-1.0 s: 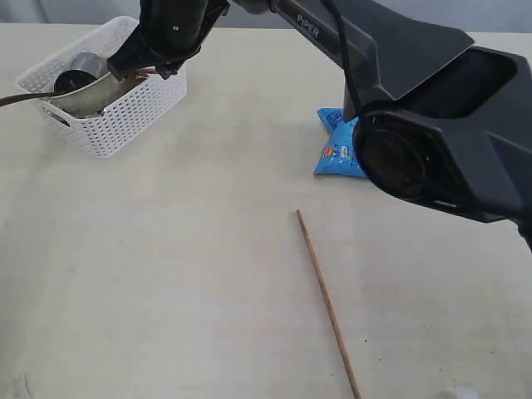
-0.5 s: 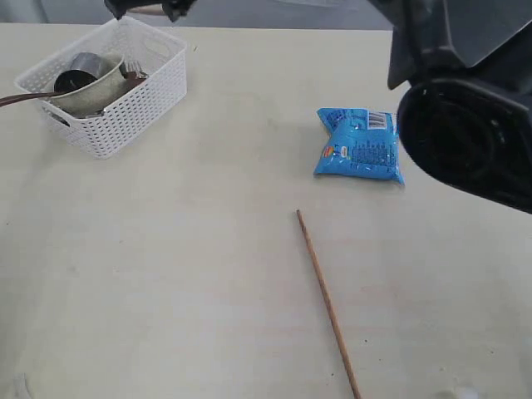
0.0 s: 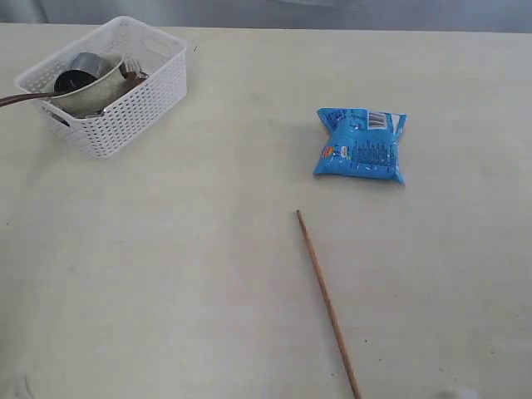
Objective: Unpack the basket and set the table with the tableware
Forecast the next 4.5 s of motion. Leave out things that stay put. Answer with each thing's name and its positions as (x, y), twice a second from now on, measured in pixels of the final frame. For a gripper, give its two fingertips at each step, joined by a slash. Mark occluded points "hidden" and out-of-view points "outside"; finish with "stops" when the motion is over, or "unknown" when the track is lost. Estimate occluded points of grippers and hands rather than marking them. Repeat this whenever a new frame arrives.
wooden chopstick: hidden hidden (438, 257) (408, 263) (370, 271) (353, 275) (349, 275) stops
robot's right gripper: outside (390, 16)/(400, 13) (479, 262)/(487, 261) (401, 288)/(409, 286) (390, 316)/(397, 314) (378, 338)/(384, 336) (372, 338)/(378, 336) (363, 342)/(386, 333) (346, 316)/(379, 305) (298, 262)/(322, 253)

